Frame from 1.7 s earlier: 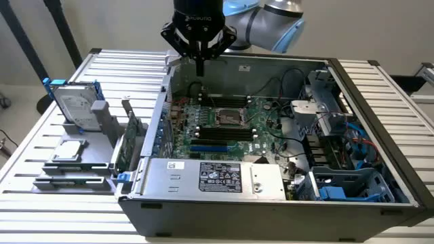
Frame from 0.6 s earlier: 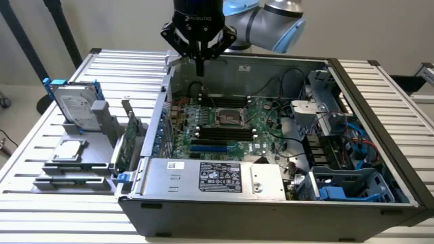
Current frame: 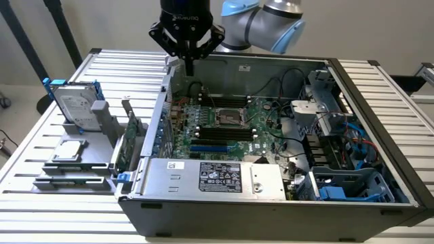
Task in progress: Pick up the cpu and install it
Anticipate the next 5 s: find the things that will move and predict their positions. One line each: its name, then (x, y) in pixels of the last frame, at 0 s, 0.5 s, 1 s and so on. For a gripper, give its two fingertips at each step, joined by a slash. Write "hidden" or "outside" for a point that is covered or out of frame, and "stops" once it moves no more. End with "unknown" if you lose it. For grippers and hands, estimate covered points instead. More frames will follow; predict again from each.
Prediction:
gripper: (189, 74)/(188, 74) (177, 74)/(177, 73) (166, 73)/(165, 73) (154, 73)/(154, 73) (142, 73)/(142, 73) (131, 73)/(130, 73) (119, 73)/(119, 73) (108, 74)/(108, 74) (97, 76)/(96, 76) (86, 77)/(86, 77) (75, 78)/(75, 78)

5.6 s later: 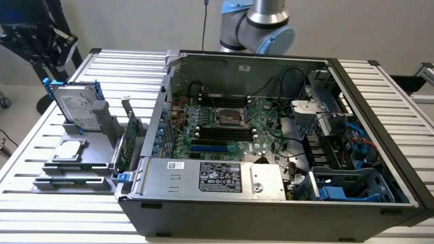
gripper: (62, 80)/(62, 80) (51, 82)/(51, 82) (45, 83)/(44, 83) (44, 84)/(44, 84) (44, 84)/(43, 84) (44, 84)/(43, 84) (44, 84)/(43, 84) (45, 84)/(42, 84) (51, 84)/(36, 84) (56, 87)/(34, 87) (59, 90)/(34, 90)

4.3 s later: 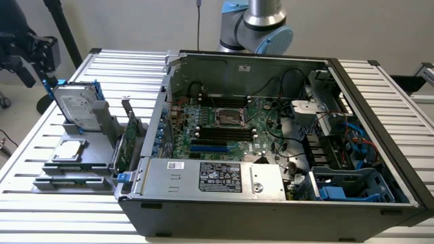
gripper: (54, 86)/(35, 86) (58, 89)/(34, 89) (60, 93)/(36, 93) (61, 96)/(37, 96) (62, 100)/(38, 100) (62, 105)/(39, 105) (63, 111)/(39, 111) (63, 116)/(40, 116) (64, 120)/(41, 120) (66, 123)/(42, 124) (67, 127)/(44, 127)

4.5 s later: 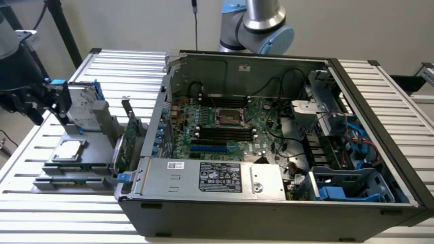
gripper: (66, 123)/(42, 124) (67, 127)/(44, 127) (69, 130)/(46, 130) (71, 133)/(48, 134) (72, 137)/(50, 137) (74, 140)/(52, 140) (76, 142)/(54, 143) (77, 144)/(56, 145) (78, 145)/(56, 145) stops

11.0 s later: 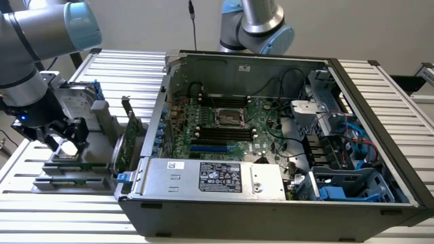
silver square CPU: (68, 150) (68, 150) (68, 150) (68, 150) (68, 150) (68, 150) (67, 149) (67, 148) (65, 145) (62, 141) (59, 135)
gripper: (81, 149)/(57, 149) (82, 149)/(58, 149) (82, 149)/(58, 149) (82, 149)/(58, 149) (81, 149)/(60, 149) (80, 149)/(61, 149) (80, 149)/(61, 149) (79, 148)/(60, 148) (78, 146)/(58, 146) (75, 142)/(55, 142) (71, 136)/(50, 136)

